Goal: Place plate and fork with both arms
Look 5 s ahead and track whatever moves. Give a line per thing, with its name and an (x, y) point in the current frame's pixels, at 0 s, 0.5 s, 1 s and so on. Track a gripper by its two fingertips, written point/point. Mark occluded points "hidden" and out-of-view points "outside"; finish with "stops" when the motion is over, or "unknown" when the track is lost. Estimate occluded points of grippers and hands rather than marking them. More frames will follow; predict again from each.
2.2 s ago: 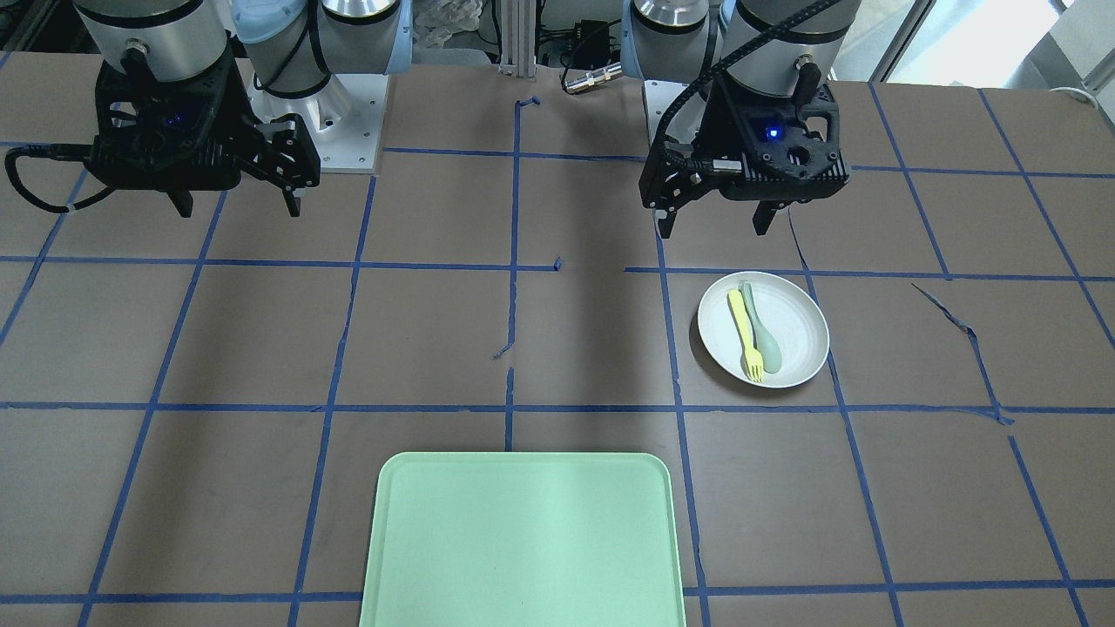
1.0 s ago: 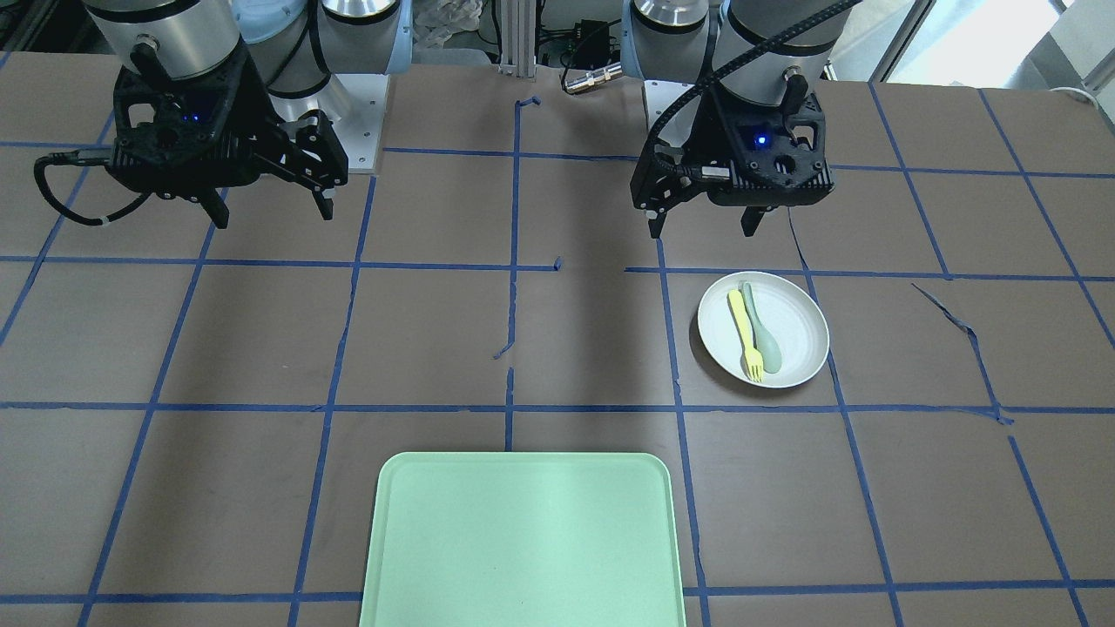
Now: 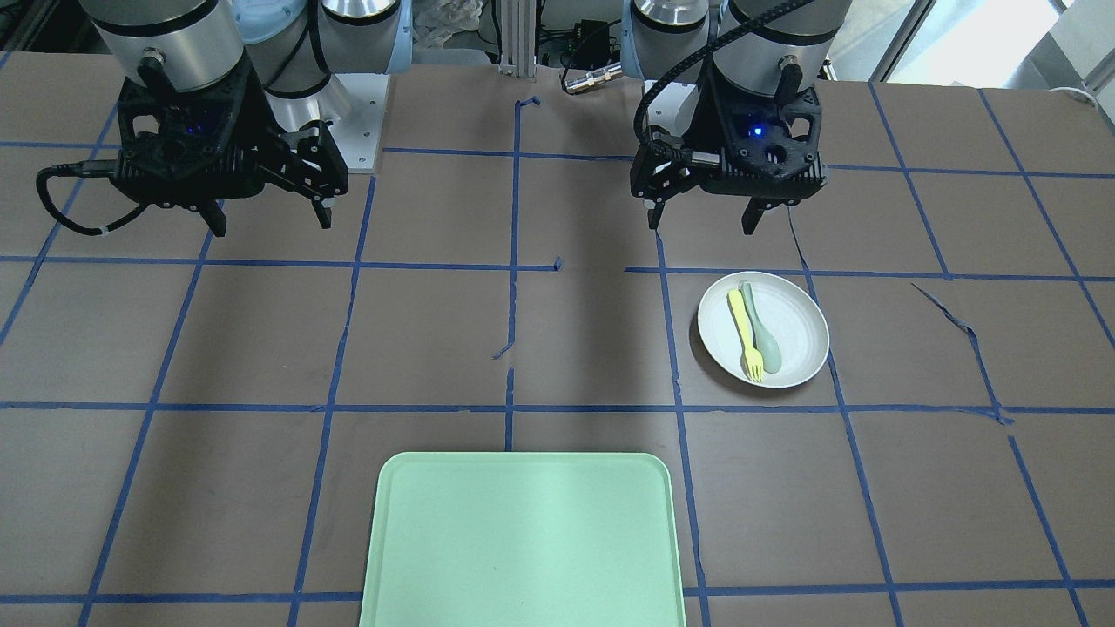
white plate: (763, 329) (763, 329) (763, 329) (763, 329) (763, 329) (764, 329) (758, 339) (727, 379) (687, 424) (613, 482) (538, 540)
yellow fork: (746, 336) (746, 336) (746, 336) (746, 336) (746, 336) (746, 335) (739, 344) (706, 386) (664, 431) (592, 488) (520, 546)
pale green spoon: (763, 333) (763, 333) (763, 333) (763, 333) (763, 333) (763, 332) (756, 341) (726, 381) (686, 425) (615, 480) (544, 535)
robot's left gripper: (741, 228)/(655, 223) (742, 232)/(657, 228) (797, 277)/(723, 273) (842, 298)/(783, 300) (841, 306)/(793, 314) (823, 315)/(799, 321) (814, 320)/(810, 321) (808, 345)/(806, 345) (754, 430)/(751, 429) (649, 520)/(646, 520) (606, 541)/(603, 541)

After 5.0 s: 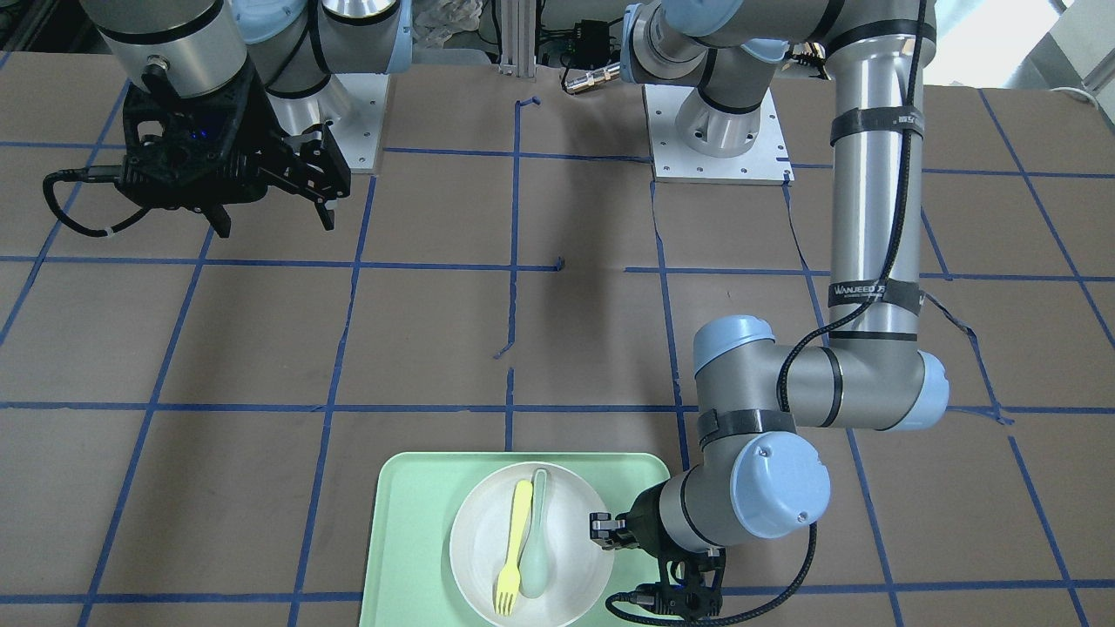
robot's left gripper: (607, 542)/(603, 542) (663, 520)/(621, 518) (751, 384)/(676, 390) (762, 242)/(682, 247) (750, 214)/(670, 217) stops
robot's right gripper: (328, 226)/(233, 232) (328, 226)/(233, 233) (329, 226)/(234, 233) (328, 225)/(232, 232) (356, 271)/(262, 279) (445, 444)/(359, 451) (510, 525)/(442, 531) (516, 540)/(462, 533) (520, 533)/(476, 528) (521, 529)/(485, 526) (522, 533)/(488, 530)

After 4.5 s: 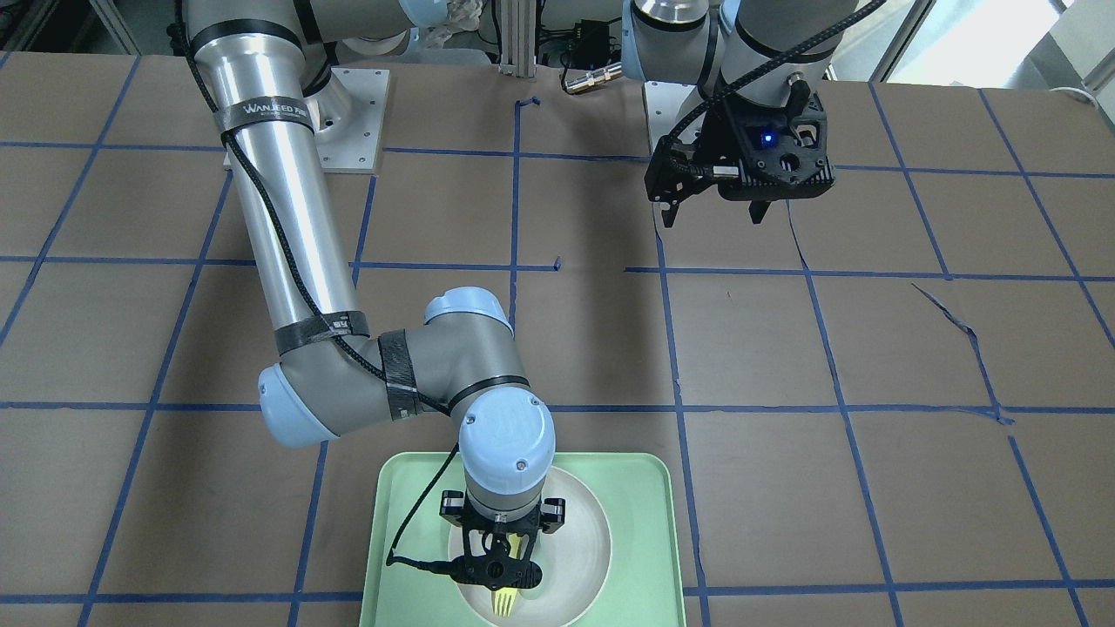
yellow fork: (514, 550) (514, 553) (514, 556) (514, 556) (513, 556) (512, 556) (509, 555) (481, 554) (422, 556) stops
robot's right gripper: (521, 529)/(485, 526) (522, 532)/(487, 530) (525, 538)/(489, 536) (527, 541)/(491, 538) (528, 540)/(498, 538) (529, 540)/(501, 538) (521, 539)/(507, 538) (485, 537)/(471, 538) (426, 537)/(413, 538) (426, 534)/(411, 536) (422, 475)/(347, 479)

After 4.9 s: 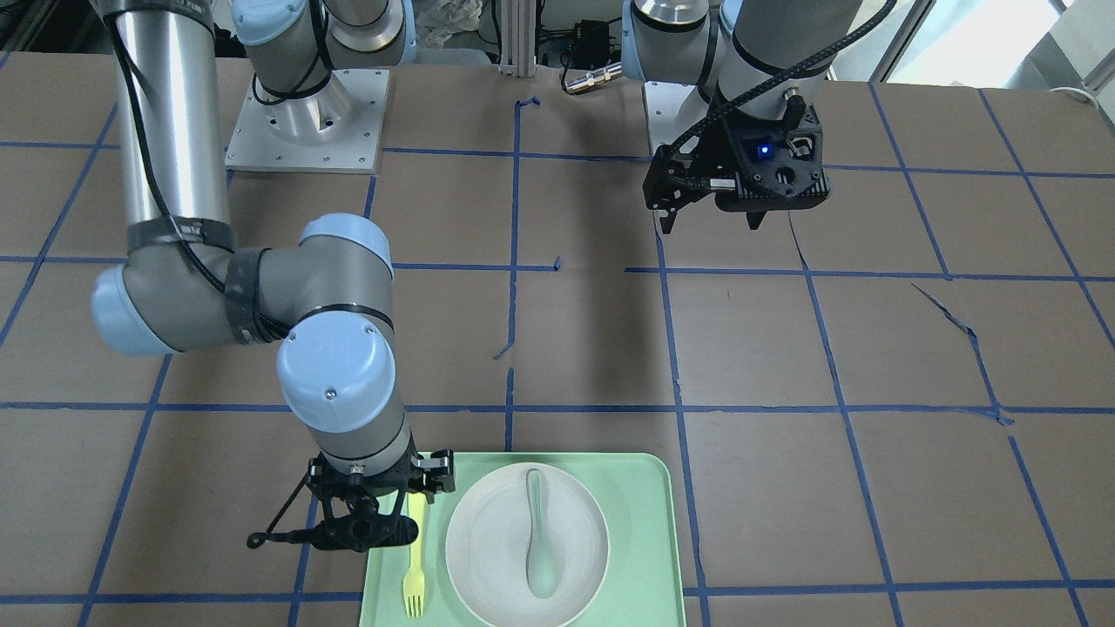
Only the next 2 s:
robot's right gripper: (429, 499)/(367, 502) (359, 326)/(267, 325) (336, 214)/(241, 213) (352, 214)/(258, 217) (354, 218)/(260, 221)

